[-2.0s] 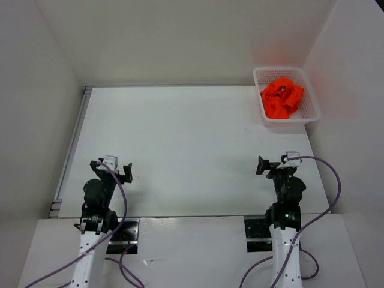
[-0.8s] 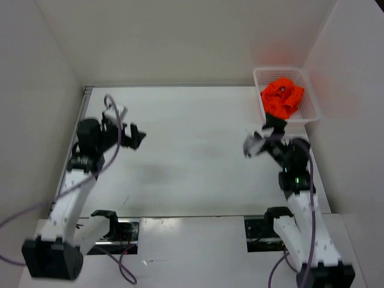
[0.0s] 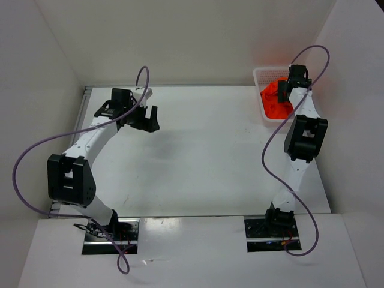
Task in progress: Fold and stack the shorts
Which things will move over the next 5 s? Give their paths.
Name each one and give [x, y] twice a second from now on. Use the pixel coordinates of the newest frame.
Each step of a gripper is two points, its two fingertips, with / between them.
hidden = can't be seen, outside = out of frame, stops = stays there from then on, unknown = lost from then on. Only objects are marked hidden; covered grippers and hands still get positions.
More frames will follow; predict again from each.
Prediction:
orange shorts: [281, 98] [281, 98] [276, 90] [243, 65] [209, 105] [203, 124] [201, 128] [202, 129] [204, 131] [207, 132] [210, 131]
robot's left gripper: [144, 123]/[159, 128] [144, 127]/[160, 131] [142, 127]/[157, 132] [130, 120]/[148, 126] [119, 119]/[138, 123] [126, 129]/[144, 134] [127, 134]/[144, 138] [131, 140]/[148, 144] [156, 130]/[170, 136] [174, 136]/[187, 145] [170, 127]/[182, 134]
robot's right gripper: [285, 102]/[304, 101] [288, 106]/[288, 106] [292, 69]/[293, 70] outside [219, 83]/[236, 86] [181, 110]/[197, 101] [173, 114]/[189, 107] [185, 113]/[185, 113] [223, 93]/[223, 93] [230, 110]/[231, 109] [241, 109]/[241, 108]

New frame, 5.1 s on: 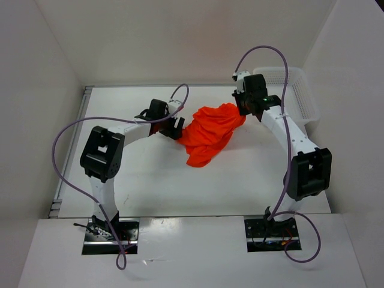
orange shorts: [210, 131] [210, 132] [202, 123] [187, 107] [174, 104] [170, 143] [190, 146] [189, 137] [193, 136] stops
robot's left gripper: [170, 129]/[182, 136] [177, 132]/[180, 134] [165, 112]/[165, 112] [114, 65]/[114, 65] [52, 44]/[52, 44] [98, 79]/[98, 79] [119, 113]/[119, 113] [125, 95]/[125, 95] [132, 95]/[144, 96] [161, 122]/[172, 126] [165, 162]/[177, 167]
robot's right gripper: [241, 109]/[241, 109] [242, 109]/[242, 109] [245, 81]/[245, 81] [247, 58]/[248, 58] [275, 68]/[275, 68] [238, 98]/[238, 98] [231, 115]/[231, 115] [229, 98]/[229, 98] [224, 81]/[240, 85] [230, 107]/[246, 105] [232, 128]/[246, 125]

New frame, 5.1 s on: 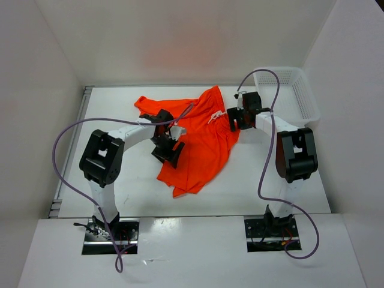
orange shorts: [193, 136] [193, 137] [188, 131] [185, 128] [184, 128] [185, 127] [186, 126] [186, 126] [186, 126] [186, 127] [183, 135]
robot's left gripper: [165, 163]/[176, 168] [170, 175]/[170, 175] [146, 136]/[146, 136] [131, 118]/[143, 120] [136, 152]/[148, 153] [145, 151]/[145, 151] [173, 137]/[181, 138] [154, 133]/[159, 133] [148, 139]/[155, 140] [152, 146]/[152, 146] [134, 176]/[141, 178]
robot's right gripper: [232, 129]/[246, 125] [235, 129]/[239, 128] [236, 136]/[236, 136] [231, 139]/[231, 139] [232, 138]/[232, 138] [231, 138]/[231, 138] [229, 139]/[229, 139] stops

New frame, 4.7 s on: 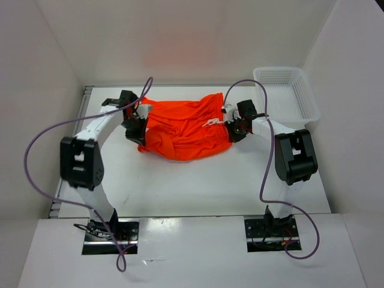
orange shorts: [185, 127] [182, 141] [182, 141] [182, 141] [182, 141] [182, 141] [182, 141] [181, 142] [179, 143] stops
robot's left gripper: [145, 145]/[145, 145] [130, 185]/[138, 187] [140, 176]/[148, 177] [141, 183]/[147, 184] [144, 179]/[148, 179] [143, 182]/[144, 182] [143, 183]/[143, 183] [146, 171]/[146, 171] [145, 172]/[145, 172] [142, 179]/[142, 179] [142, 179]/[142, 179]
robot's right gripper: [230, 141]/[230, 141] [229, 144]/[231, 143] [230, 145]/[232, 143] [230, 145]/[232, 143] [230, 145]/[232, 143] [230, 145]/[232, 143] [229, 145]/[232, 143] [228, 147]/[232, 143] [224, 151]/[230, 146] [220, 158]/[225, 151] [218, 159]/[228, 154]

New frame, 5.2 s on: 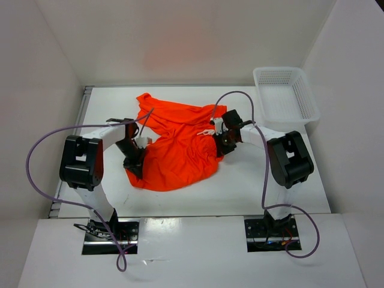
orange shorts: [177, 145] [168, 108] [176, 136] [179, 150] [180, 153] [181, 158] [181, 157] [179, 153] stops
robot's left gripper: [142, 179]/[142, 179] [119, 89]/[119, 89] [122, 170]/[122, 170] [117, 188]/[117, 188] [107, 197]/[114, 200] [129, 149]/[136, 150] [136, 164]/[139, 164] [132, 146]/[132, 146] [131, 130]/[141, 132] [151, 103]/[161, 105] [151, 102]/[161, 104]
robot's right gripper: [218, 156]/[218, 156] [209, 94]/[209, 94] [228, 158]/[228, 158] [236, 171]/[236, 171] [238, 181]/[240, 176] [239, 180]/[242, 175] [239, 179]/[241, 176] [239, 177]/[239, 177] [232, 153]/[242, 140] [226, 129]/[236, 122] [226, 128]/[237, 123]

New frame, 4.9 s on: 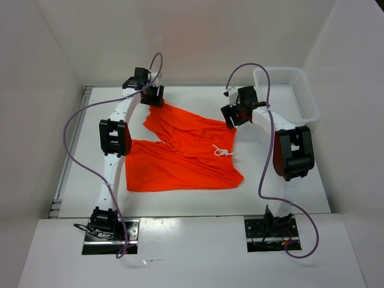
orange shorts: [179, 151] [179, 151] [180, 151] [181, 149] [183, 158] [183, 165] [183, 166] [183, 166] [183, 166] [183, 167] [186, 169]
robot's left gripper: [153, 105]/[163, 106] [148, 99]/[159, 101] [155, 105]/[155, 105] [153, 92]/[153, 92] [142, 133]/[142, 133] [133, 174]/[137, 174] [132, 174]/[139, 174] [131, 175]/[137, 176] [137, 177]/[137, 177] [136, 158]/[136, 158] [120, 176]/[120, 176]
robot's right gripper: [227, 126]/[238, 120] [226, 135]/[236, 130] [230, 133]/[231, 132] [233, 117]/[233, 117] [234, 133]/[234, 133] [230, 168]/[232, 160] [220, 166]/[223, 154] [221, 166]/[224, 158] [223, 162]/[223, 161] [221, 155]/[221, 154] [241, 155]/[241, 155]

